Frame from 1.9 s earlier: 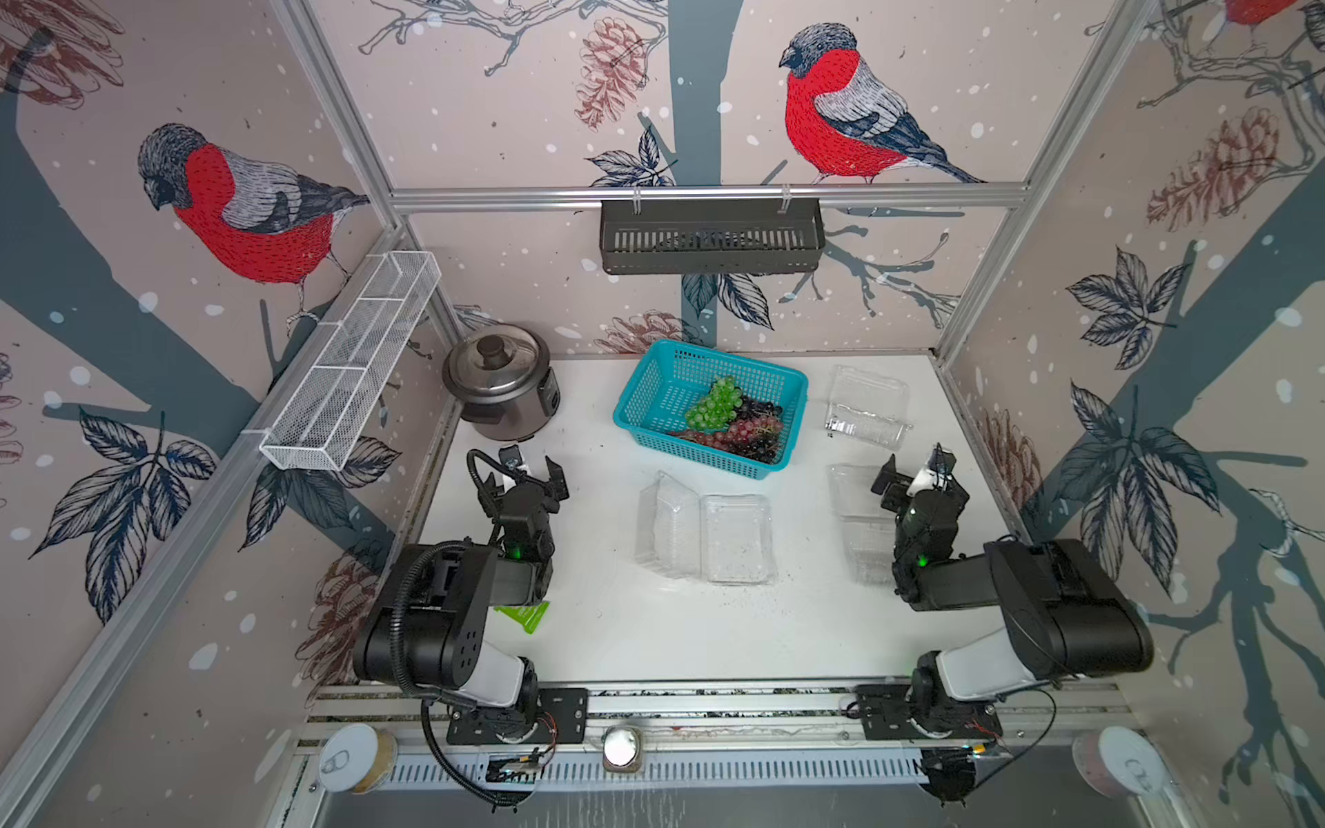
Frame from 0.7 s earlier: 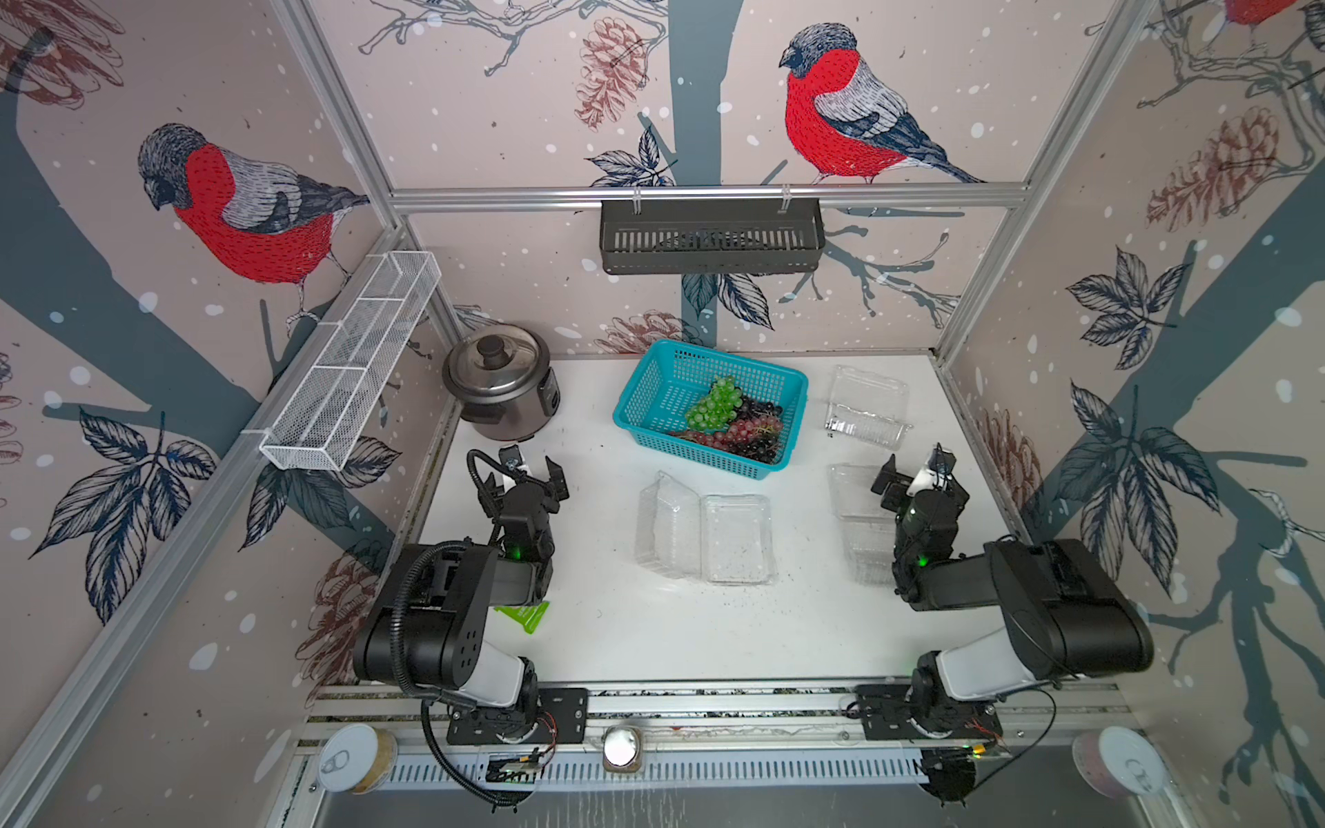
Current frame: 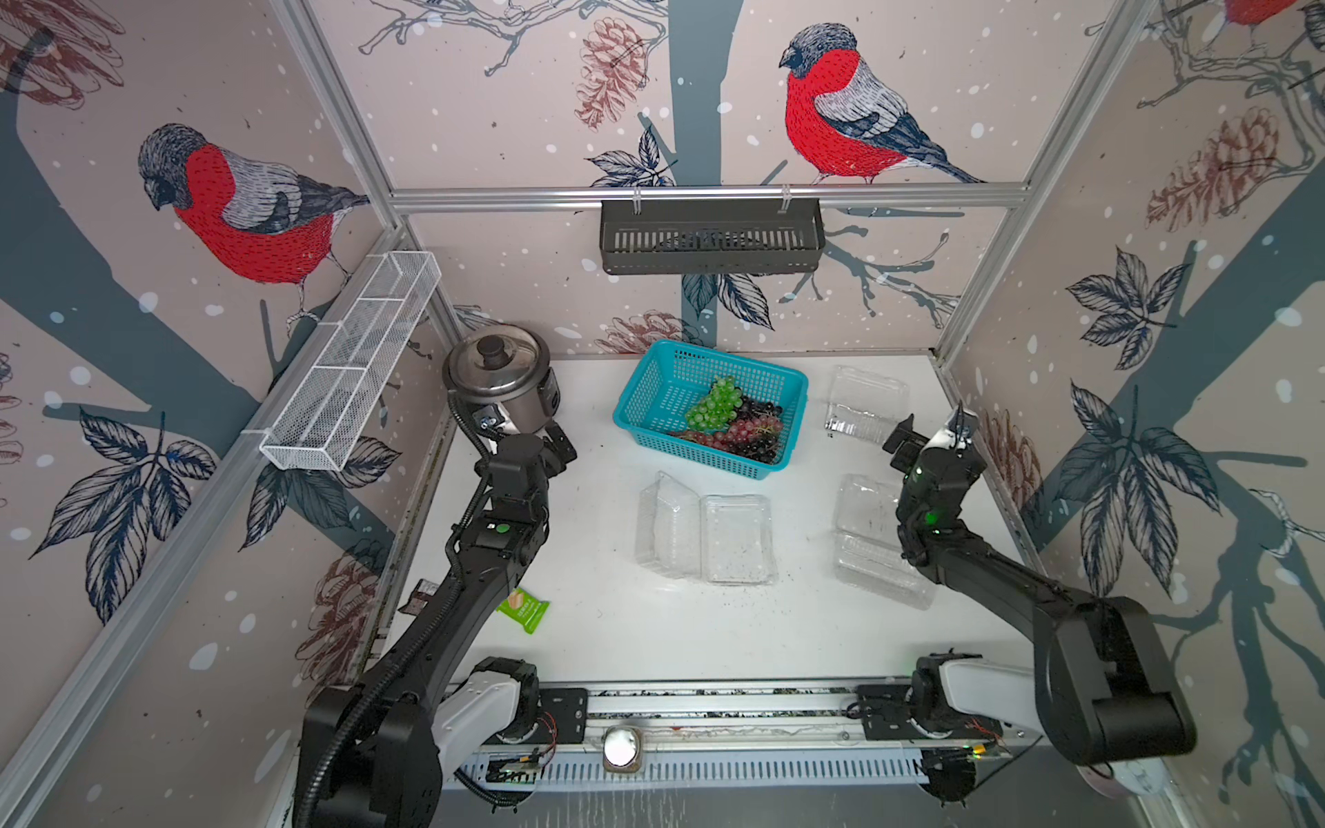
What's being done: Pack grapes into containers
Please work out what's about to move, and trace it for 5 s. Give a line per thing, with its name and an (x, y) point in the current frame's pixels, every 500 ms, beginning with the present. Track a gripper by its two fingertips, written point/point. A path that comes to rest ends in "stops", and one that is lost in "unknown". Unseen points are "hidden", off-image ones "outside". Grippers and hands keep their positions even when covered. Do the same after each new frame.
teal plastic basket: (710, 408) (710, 408) (710, 408) (706, 406) (692, 397) (686, 381) stops
green grape bunch: (714, 406) (714, 406) (714, 406) (711, 404) (694, 396) (688, 381) stops
red grape bunch: (739, 431) (739, 431) (739, 431) (735, 429) (722, 416) (719, 396) stops
black grape bunch: (754, 426) (754, 426) (754, 426) (750, 423) (735, 408) (727, 388) stops
clear clamshell container: (704, 530) (704, 530) (704, 530) (704, 530) (704, 530) (704, 530) (704, 530) (704, 530) (704, 530) (708, 528) (694, 499)
robot's left gripper: (502, 447)/(551, 422) (562, 445)/(598, 417) (591, 446)/(621, 419) (593, 455)/(623, 427) (594, 468)/(622, 439) (591, 466)/(619, 437) (591, 467)/(620, 438) (604, 462)/(637, 438) (614, 485)/(648, 465) (622, 485)/(656, 465) (624, 492)/(659, 472)
robot's right gripper: (911, 417)/(965, 442) (816, 396)/(865, 411) (767, 424)/(803, 430) (772, 435)/(792, 437) (765, 405)/(776, 406) (758, 383)/(766, 384) (751, 370)/(767, 371) (746, 389)/(793, 390) (746, 505)/(789, 497) (760, 513)/(780, 509) (740, 465)/(749, 462)

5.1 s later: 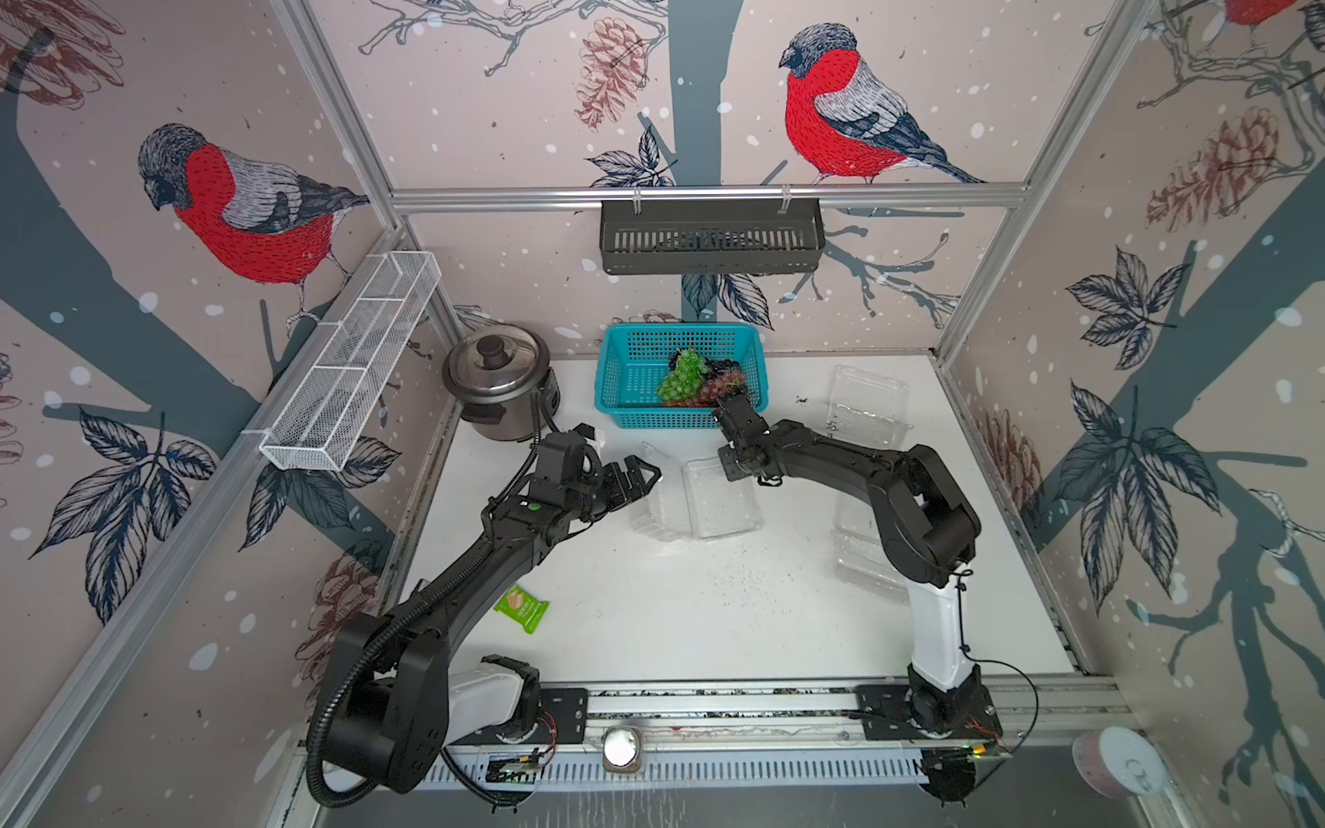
clear clamshell container: (692, 495) (692, 495) (692, 495) (694, 493) (698, 489) (693, 489) (688, 492) (682, 501) (676, 513) (670, 524) (689, 527)
robot's left gripper: (624, 492)/(659, 472) (617, 486)/(656, 470) (630, 512)/(666, 493) (660, 531)/(692, 510) (657, 518)/(693, 499) (629, 459)/(671, 442) (660, 470)/(703, 459) (650, 506)/(691, 493) (654, 516)/(692, 498) (653, 502)/(691, 485) (643, 504)/(680, 486)
robot's right gripper: (735, 459)/(747, 455) (730, 471)/(778, 465) (720, 512)/(767, 519) (724, 517)/(771, 528) (738, 483)/(778, 496) (747, 483)/(781, 487) (740, 484)/(788, 491) (704, 518)/(750, 527) (684, 536)/(711, 544) (702, 532)/(714, 535) (730, 530)/(734, 530)

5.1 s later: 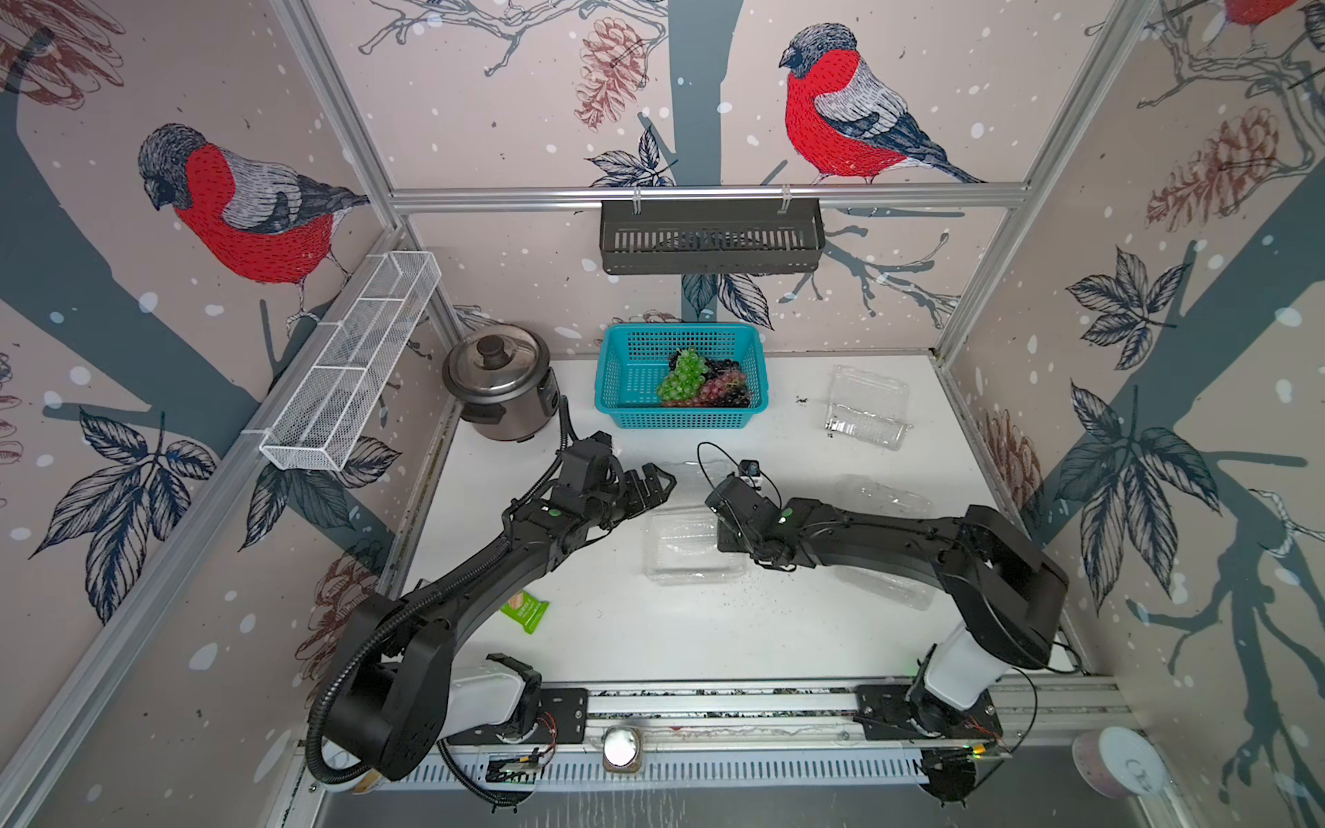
clear clamshell container: (694, 528) (675, 495) (637, 498) (622, 495) (613, 491) stops
robot's left gripper: (637, 499)/(674, 480) (608, 462)/(643, 440) (584, 461)/(619, 436) (573, 477)/(605, 448) (585, 477)/(616, 448) (583, 456)/(614, 429) (602, 424)/(629, 397) (623, 410)/(648, 382) (631, 399)/(654, 369) (634, 404)/(656, 374) (640, 406)/(662, 376)
robot's right gripper: (732, 526)/(735, 526) (715, 486)/(718, 486) (671, 480)/(676, 479) (636, 482)/(648, 478) (631, 475)/(660, 467) (633, 448)/(677, 437) (697, 366)/(738, 371) (681, 357)/(719, 357) (679, 349)/(711, 346) (687, 357)/(716, 356) (705, 356)/(736, 357)

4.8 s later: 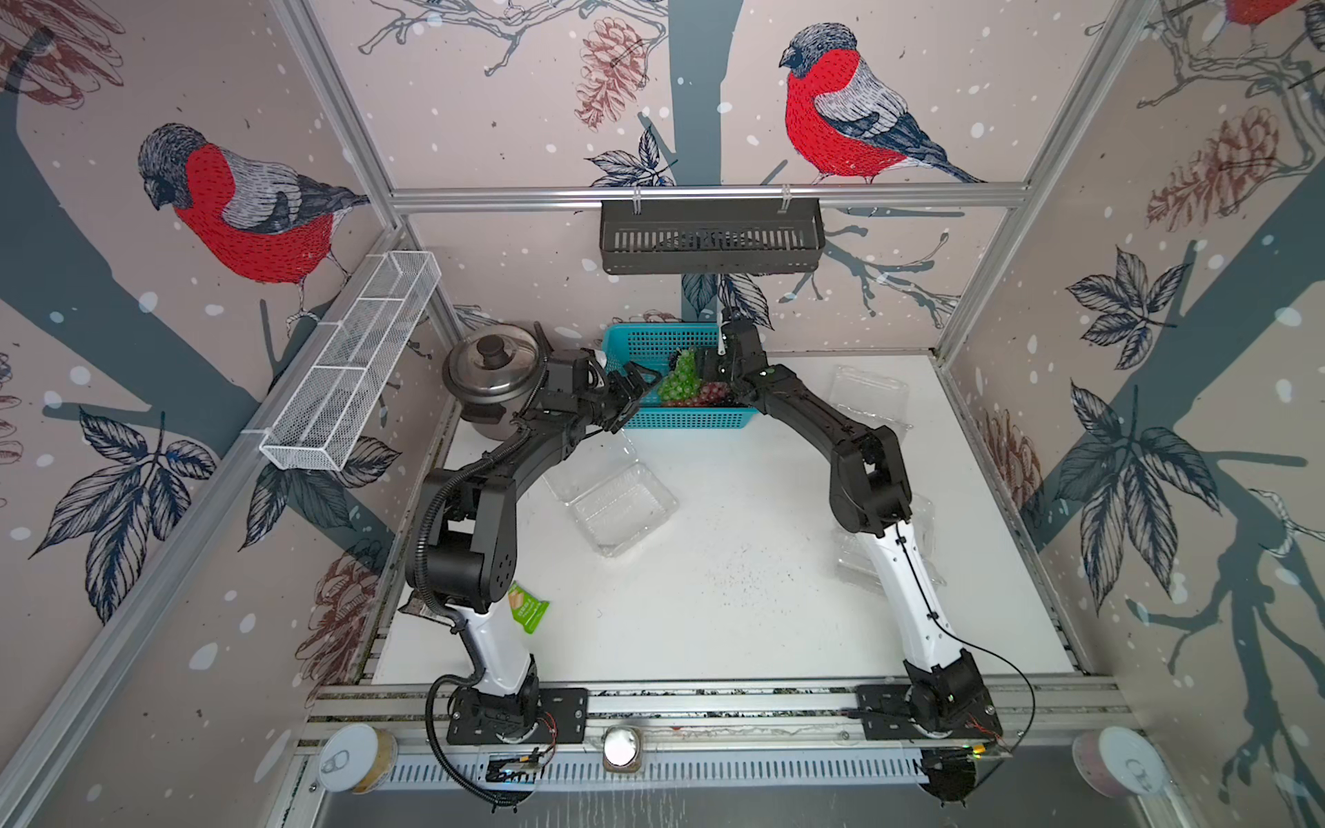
teal plastic basket: (683, 375) (685, 375) (686, 375) (689, 376) (698, 382) (706, 398) (711, 402) stops
green grape bunch: (681, 377) (683, 375) (684, 375) (690, 378) (701, 384) (707, 400) (711, 406) stops
red grape bunch: (714, 389) (714, 389) (715, 389) (721, 391) (732, 396) (738, 414) (742, 419) stops
black grape bunch: (723, 379) (723, 379) (723, 379) (728, 379) (737, 382) (741, 396) stops
robot's left gripper: (638, 405)/(661, 376) (638, 403)/(662, 375) (631, 418)/(659, 392) (630, 433)/(659, 408) (626, 445)/(657, 420) (626, 445)/(657, 420) (626, 445)/(657, 420) (630, 441)/(659, 417) (636, 435)/(664, 409) stops
robot's right gripper: (695, 354)/(724, 355) (712, 348)/(749, 349) (750, 375)/(783, 377) (762, 387)/(781, 388) (774, 397)/(787, 396) (788, 411)/(796, 411) (797, 412)/(819, 413) (731, 375)/(763, 370) (692, 362)/(714, 355) (698, 365)/(710, 360) (708, 369)/(711, 367)

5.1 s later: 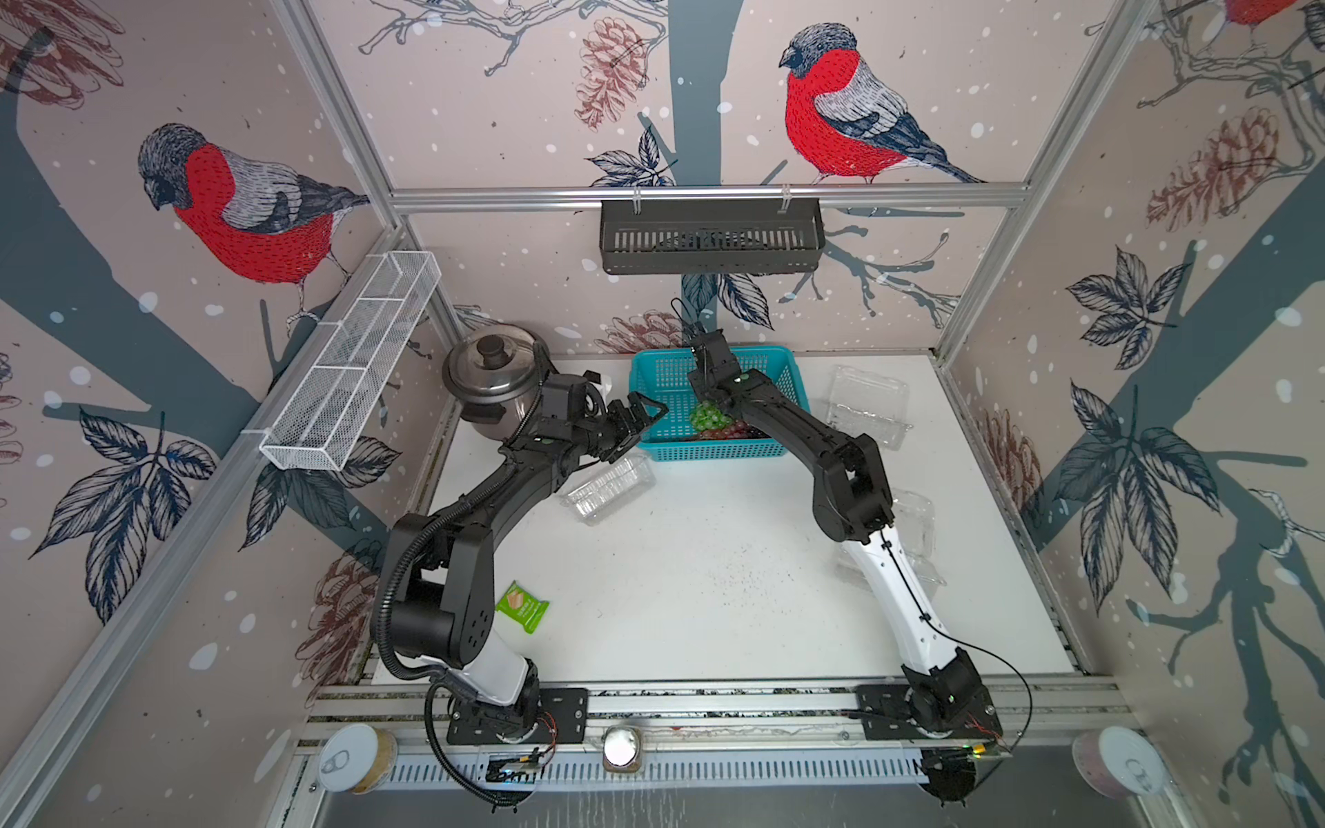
green grape bunch: (712, 412) (715, 398) (723, 386) (699, 393) (652, 412) (622, 407) (587, 444) (600, 498) (617, 517) stops
clear clamshell container: (598, 472) (598, 472) (598, 472) (597, 470) (587, 461) (589, 463) (587, 465) (600, 483) (608, 493) stops
robot's left gripper: (640, 435)/(666, 409) (639, 436)/(665, 410) (633, 430)/(660, 404) (599, 470)/(622, 440) (596, 503)/(618, 472) (582, 480)/(605, 450) (544, 487)/(560, 451) (549, 508)/(562, 470) (557, 520)/(569, 481) (574, 508)/(590, 470) (576, 511)/(591, 473)
robot's right gripper: (709, 368)/(712, 367) (723, 348)/(724, 347) (732, 334)/(733, 333) (687, 346)/(689, 346) (633, 371)/(635, 371) (606, 354)/(607, 354) (569, 395)/(570, 395) (590, 462)/(591, 462) (621, 483)/(622, 483) (612, 474)/(613, 474) (620, 486)/(621, 486)

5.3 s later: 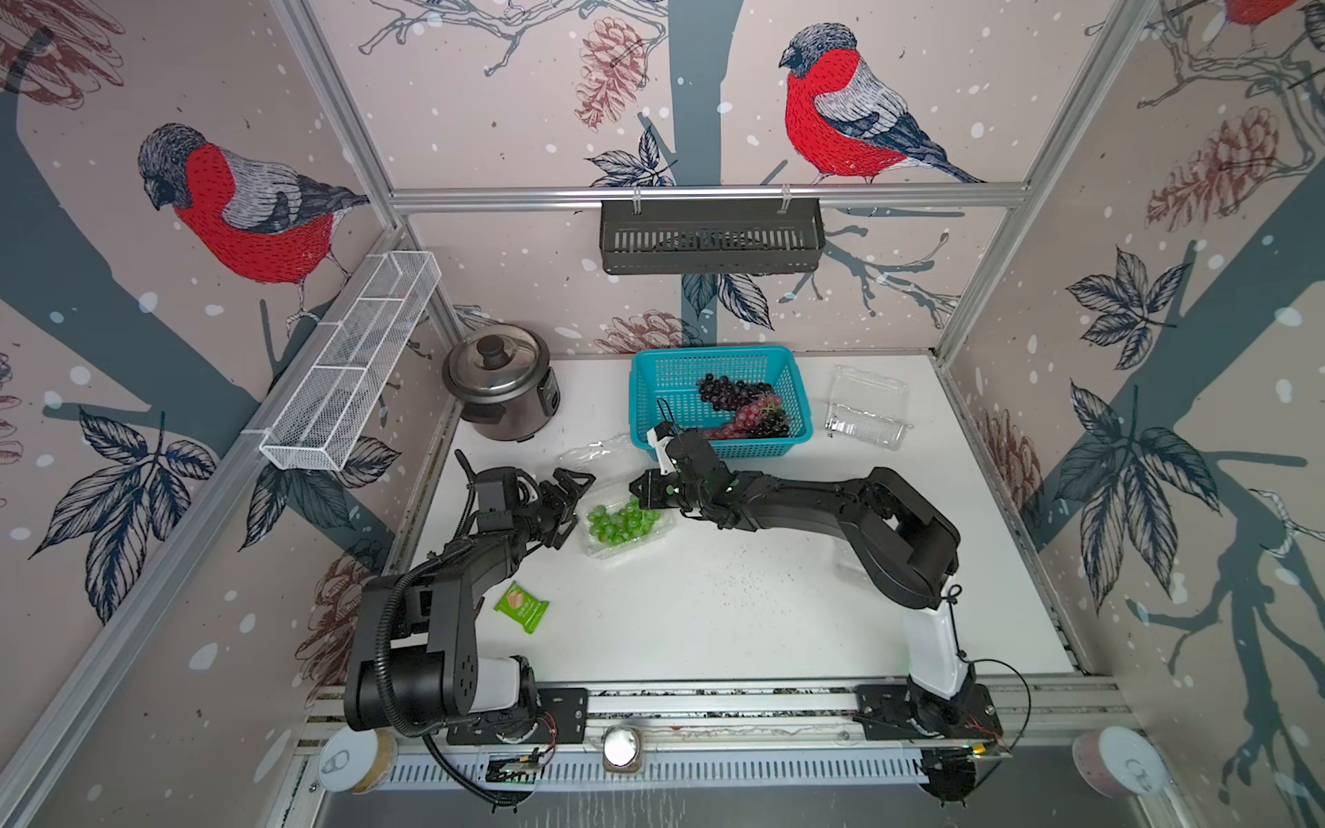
robot's left gripper: (579, 516)/(594, 478) (586, 519)/(601, 481) (592, 520)/(608, 482) (592, 516)/(608, 480) (592, 512)/(608, 476) (577, 496)/(602, 462) (572, 505)/(601, 473) (540, 499)/(571, 465) (607, 455)/(639, 428) (641, 441)/(673, 416) (649, 438)/(680, 413)
robot's right gripper: (629, 487)/(630, 487) (626, 489)/(628, 489) (625, 488)/(640, 483) (619, 481)/(647, 471) (628, 483)/(672, 470) (693, 394)/(738, 395) (730, 399)/(768, 401) (738, 411)/(768, 412) (730, 412)/(747, 416) (730, 393)/(741, 398) (737, 403)/(764, 409)

